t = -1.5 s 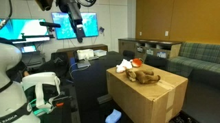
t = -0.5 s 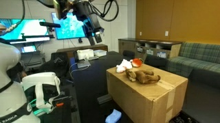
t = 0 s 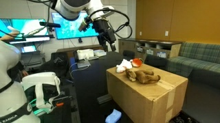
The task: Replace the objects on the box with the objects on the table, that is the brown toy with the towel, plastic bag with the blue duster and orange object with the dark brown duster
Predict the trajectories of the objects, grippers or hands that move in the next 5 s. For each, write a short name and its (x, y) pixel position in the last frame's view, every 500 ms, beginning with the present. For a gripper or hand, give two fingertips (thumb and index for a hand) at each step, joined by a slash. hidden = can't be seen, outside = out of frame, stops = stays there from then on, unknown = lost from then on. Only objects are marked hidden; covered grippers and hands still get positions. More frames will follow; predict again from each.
brown plush toy: (142, 77) (142, 77) (142, 77) (142, 77) (143, 77) (144, 77) (144, 75) (147, 74) (153, 78) (141, 96) (129, 108)
operator's hand: (8, 27)/(19, 32) (14, 34)/(23, 38) (20, 42)/(27, 43) (24, 48)/(30, 49) (22, 50)/(29, 51) (21, 48)/(27, 49) outside outside outside outside outside
gripper: (115, 51)/(107, 52) (118, 51)/(111, 51) (128, 57)/(121, 56) (141, 67)/(133, 65) (148, 74)/(139, 72) (148, 77)/(141, 76) (145, 76)/(144, 75) (150, 71)/(149, 71) (155, 74)/(154, 74) (142, 92)/(141, 91) (132, 105)/(131, 105)

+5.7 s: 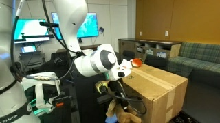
brown plush toy: (123, 115) (122, 117) (118, 122) (118, 122) (118, 122) hidden hidden hidden hidden hidden hidden
blue duster: (113, 118) (114, 117) (115, 114) (116, 114) (116, 114) (116, 114) (116, 114) hidden (116, 114) stops
gripper: (127, 113)/(126, 112) (131, 111)/(129, 109) (135, 112)/(128, 106) outside/(135, 113) outside outside outside outside outside outside outside

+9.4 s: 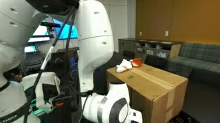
gripper: outside outside outside outside/(127, 121) outside/(133, 121) outside outside outside outside outside outside

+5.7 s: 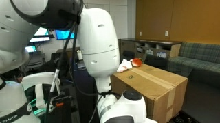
white towel: hidden hidden hidden hidden hidden hidden (154, 102) (159, 76) (152, 69) (149, 73) (151, 80)
gripper: outside outside outside outside outside outside (167, 98)/(167, 98) (169, 70)/(169, 70) (158, 66)/(158, 66) (153, 72)/(153, 72) (156, 75)/(153, 74)

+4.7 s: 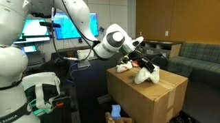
white towel: (148, 75) (152, 81) (153, 82) stops
gripper: (153, 73)/(153, 73) (157, 73)/(152, 73) (155, 64)/(147, 64) (138, 69)/(130, 69) (119, 75)/(113, 74) (115, 75)/(107, 75) (108, 80)/(101, 80) (101, 86)/(95, 84) (99, 93)/(93, 89) (101, 104)/(95, 98) (105, 102)/(98, 98)

